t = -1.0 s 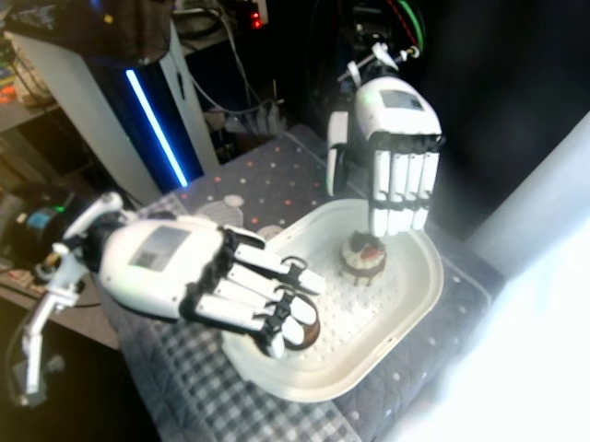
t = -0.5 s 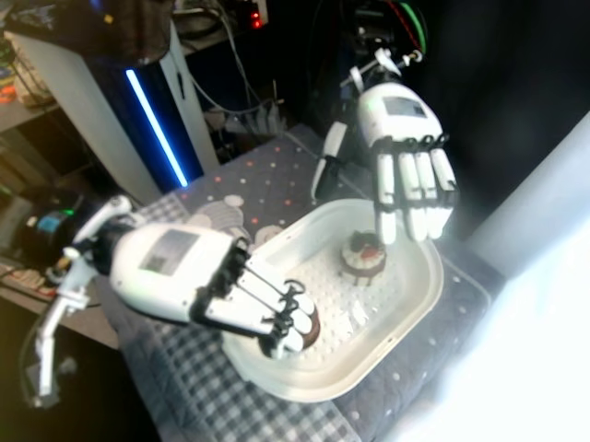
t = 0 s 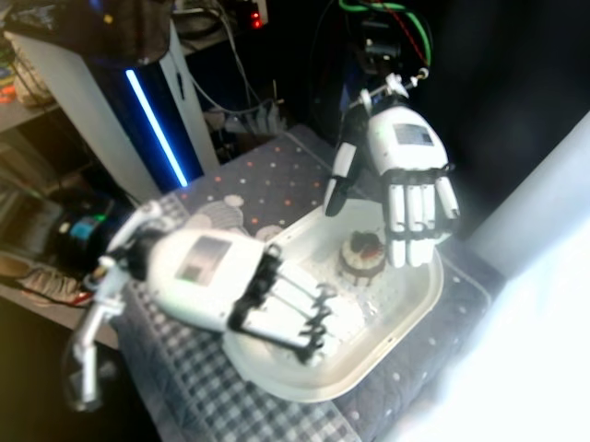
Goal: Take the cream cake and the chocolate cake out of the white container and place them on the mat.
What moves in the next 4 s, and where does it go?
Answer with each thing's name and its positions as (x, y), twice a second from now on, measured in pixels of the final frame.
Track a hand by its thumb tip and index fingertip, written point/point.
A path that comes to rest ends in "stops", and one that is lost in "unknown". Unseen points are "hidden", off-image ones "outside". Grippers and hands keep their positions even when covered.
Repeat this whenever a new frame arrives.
cream cake with fruit topping: (363, 259) (363, 259) (363, 259) (363, 258) (360, 248) (352, 210) (332, 175) (291, 168) (276, 172)
brown chocolate cake: hidden hidden hidden hidden hidden hidden (233, 247) (206, 231) (198, 227)
left robot hand: (273, 294)/(348, 313) (284, 298)/(357, 319) (283, 303)/(343, 319) (281, 307)/(322, 317) (276, 299)/(312, 308) (251, 262)/(290, 262) (214, 231)/(252, 228) (190, 216)/(222, 215) (183, 213)/(214, 214)
right robot hand: (329, 215)/(397, 266) (330, 228)/(388, 285) (335, 237)/(382, 290) (339, 245)/(379, 290) (339, 242)/(374, 269) (332, 209)/(365, 225) (314, 176)/(340, 187) (277, 169)/(292, 180) (263, 170)/(277, 187)

